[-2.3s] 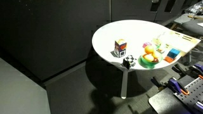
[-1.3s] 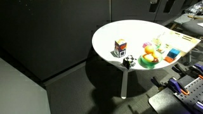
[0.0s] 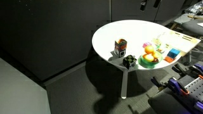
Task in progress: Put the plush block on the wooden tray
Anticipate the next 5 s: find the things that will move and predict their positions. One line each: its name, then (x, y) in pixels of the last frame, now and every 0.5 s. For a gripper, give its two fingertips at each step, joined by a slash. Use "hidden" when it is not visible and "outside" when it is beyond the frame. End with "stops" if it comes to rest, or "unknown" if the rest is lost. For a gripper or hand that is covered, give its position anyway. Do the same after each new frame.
gripper: (156, 8)/(143, 11) (157, 10)/(145, 13) (157, 10)/(145, 13) (157, 12)/(145, 15) (154, 16)/(142, 19) (147, 18)/(136, 21) (141, 21)/(131, 25) (137, 23)/(128, 28) (137, 25)/(128, 29) (135, 30)/(127, 35) (132, 33)/(124, 38)

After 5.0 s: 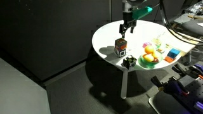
orange multicolored plush block: (121, 44) (121, 44) (121, 44) (121, 44) (121, 44) (121, 44) (122, 43) (122, 42) (125, 40) (129, 33) (136, 29)
gripper: (132, 33)/(124, 38) (128, 36)/(120, 40) (127, 38)/(119, 42) (128, 38)/(119, 42) (127, 39)/(119, 44) (126, 40)/(118, 44) (125, 40)/(119, 43) (125, 40)/(121, 42) (128, 37)/(125, 38) (131, 30)/(128, 31) (138, 26)/(135, 27)

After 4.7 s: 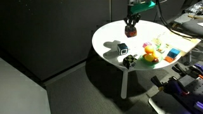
orange multicolored plush block: (131, 31) (138, 28) (146, 26) (155, 25) (163, 25) (169, 25) (171, 25) (173, 27) (173, 31) (176, 37) (176, 38)
gripper: (133, 29)/(130, 30) (140, 25)/(138, 26) (149, 24)/(146, 24) (159, 23)/(156, 22) (167, 23)/(164, 22) (172, 22)/(169, 22) (174, 23)/(171, 23) (176, 26)/(173, 26) (180, 25)/(170, 25) (180, 23)/(167, 24) (174, 24)/(162, 24)

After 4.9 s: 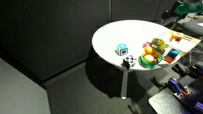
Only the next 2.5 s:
gripper: (174, 24)/(162, 24) (173, 24)/(161, 24) (176, 24)/(163, 25) (180, 22)/(166, 24) (185, 19)/(170, 21) (191, 17)/(178, 21)

